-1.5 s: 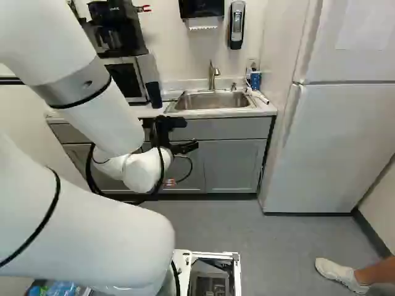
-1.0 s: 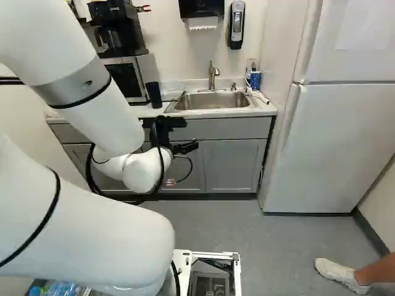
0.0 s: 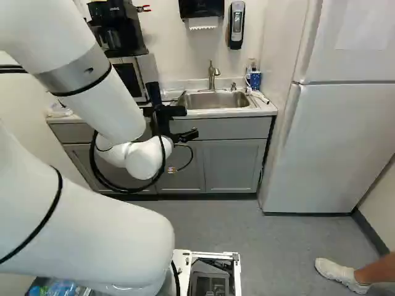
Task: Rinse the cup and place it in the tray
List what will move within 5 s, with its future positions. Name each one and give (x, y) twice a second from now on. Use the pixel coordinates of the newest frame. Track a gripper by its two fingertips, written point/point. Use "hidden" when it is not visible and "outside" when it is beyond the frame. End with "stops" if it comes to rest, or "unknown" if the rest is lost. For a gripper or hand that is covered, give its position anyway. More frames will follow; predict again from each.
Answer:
black robot gripper: (162, 131)/(197, 131) (162, 123)/(197, 122) (162, 114)/(197, 113) (162, 105)/(197, 105) (162, 98)/(197, 97) (162, 91)/(197, 91) (162, 86)/(197, 85) (162, 81)/(197, 80) (162, 76)/(197, 75) (161, 70)/(197, 69) (161, 64)/(197, 63)

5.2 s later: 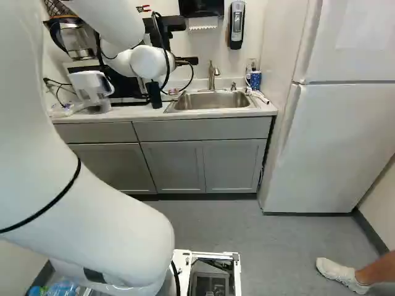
dark blue cup: (154, 95) (154, 95) (154, 95) (152, 95) (148, 96) (147, 97) (146, 97) (146, 98) (146, 99) (147, 99) (137, 102)
metal faucet handle: (211, 64) (211, 64) (211, 64) (210, 64) (207, 64) (208, 64) (210, 65) (212, 65) (216, 65) (220, 66) (214, 67)

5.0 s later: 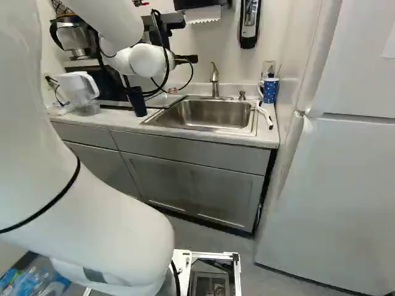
dark blue cup: (137, 102) (127, 105) (121, 107) stops
metal faucet handle: (214, 67) (209, 68) stops
black robot gripper: (161, 59)/(197, 59) (161, 59)/(197, 59) (162, 59)/(197, 59) (163, 59)/(198, 59) (167, 60)/(201, 60) (171, 60)/(203, 60) (174, 60)/(205, 60) (176, 62)/(206, 62) (178, 63)/(207, 64) (180, 65)/(208, 65) (182, 65)/(208, 65)

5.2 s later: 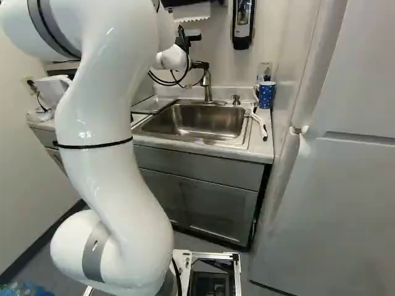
black robot gripper: (182, 65)/(209, 65) (183, 64)/(209, 65) (182, 64)/(210, 65) (182, 65)/(211, 65) (183, 66)/(213, 66) (185, 68)/(217, 69) (187, 72)/(220, 73) (185, 82)/(220, 84) (183, 98)/(218, 99) (179, 112)/(215, 114) (173, 117)/(211, 119)

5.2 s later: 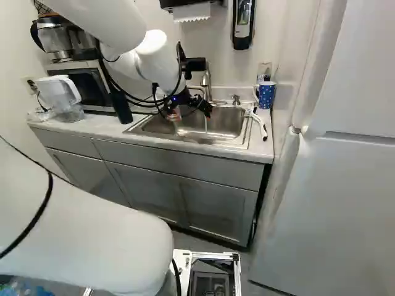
black robot gripper: (171, 117)/(209, 118) (160, 115)/(197, 117) (150, 115)/(187, 116) (141, 114)/(177, 115) (131, 113)/(167, 113) (122, 113)/(156, 111) (113, 112)/(146, 109) (108, 114)/(141, 108) (108, 114)/(140, 108) (108, 112)/(140, 107) (107, 110)/(139, 105)

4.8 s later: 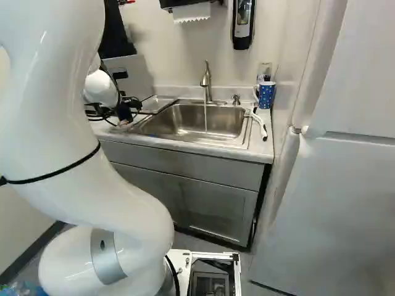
dark blue cup: (121, 107) (121, 107) (121, 107) (121, 107) (121, 107) (121, 107) (120, 106) (120, 105) (126, 98) (134, 94) (145, 92)
black robot gripper: (107, 111)/(139, 105) (107, 109)/(139, 104) (107, 108)/(138, 104) (107, 107)/(138, 103) (108, 106)/(138, 102) (108, 106)/(137, 102) (109, 105)/(134, 102) (109, 104)/(130, 102) (115, 98)/(136, 95) (123, 93)/(145, 91) (133, 92)/(155, 90)

